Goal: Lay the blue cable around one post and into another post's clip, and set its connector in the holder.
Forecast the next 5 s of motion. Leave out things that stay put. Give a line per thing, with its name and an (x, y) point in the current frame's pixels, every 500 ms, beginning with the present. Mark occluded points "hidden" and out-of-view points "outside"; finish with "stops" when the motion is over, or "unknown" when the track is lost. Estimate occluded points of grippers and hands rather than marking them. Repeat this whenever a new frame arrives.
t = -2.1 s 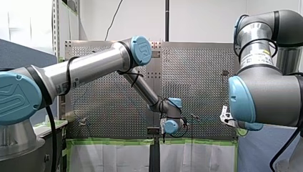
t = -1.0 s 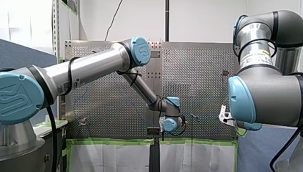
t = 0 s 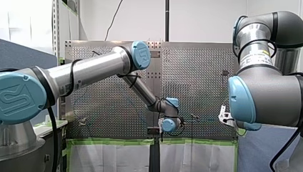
robot's left gripper: (181, 121) (181, 120) (181, 119) (180, 118) (179, 118) (180, 119) (186, 121) (194, 119) stops

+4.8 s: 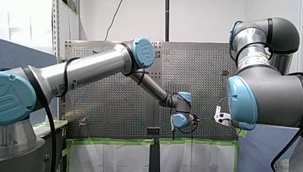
robot's left gripper: (195, 119) (195, 116) (190, 104) (183, 93) (180, 86) (172, 81) (167, 76) (163, 72) (156, 70) (152, 90) (146, 100)

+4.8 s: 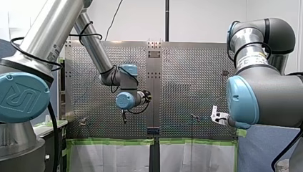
blue cable with connector: (129, 107) (130, 105) (132, 101) (135, 96) (137, 90) (138, 86) stops
robot's left gripper: (149, 96) (142, 106) (134, 116) (129, 122) stops
robot's right gripper: (216, 118) (217, 113) (214, 102) (211, 91) (213, 83) (216, 76) (222, 74) (225, 73) (227, 72) stops

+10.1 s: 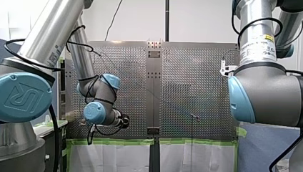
robot's left gripper: (127, 123) (127, 123) (127, 123) (127, 123) (127, 123) (127, 123) (127, 123) (127, 123) (127, 122) (128, 123) (132, 117)
robot's right gripper: (226, 72) (226, 72) (225, 72) (225, 73) (225, 73) (227, 73) (231, 73) (236, 76) (239, 73) (230, 65) (221, 74)

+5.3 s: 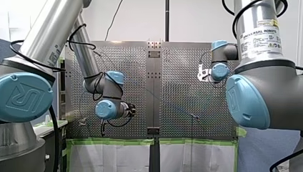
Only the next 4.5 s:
robot's left gripper: (133, 110) (133, 102) (132, 102) (132, 102) (131, 102) (125, 102) (121, 103) stops
robot's right gripper: (216, 78) (205, 85) (193, 95) (183, 95) (171, 96) (162, 98) (166, 100) stops

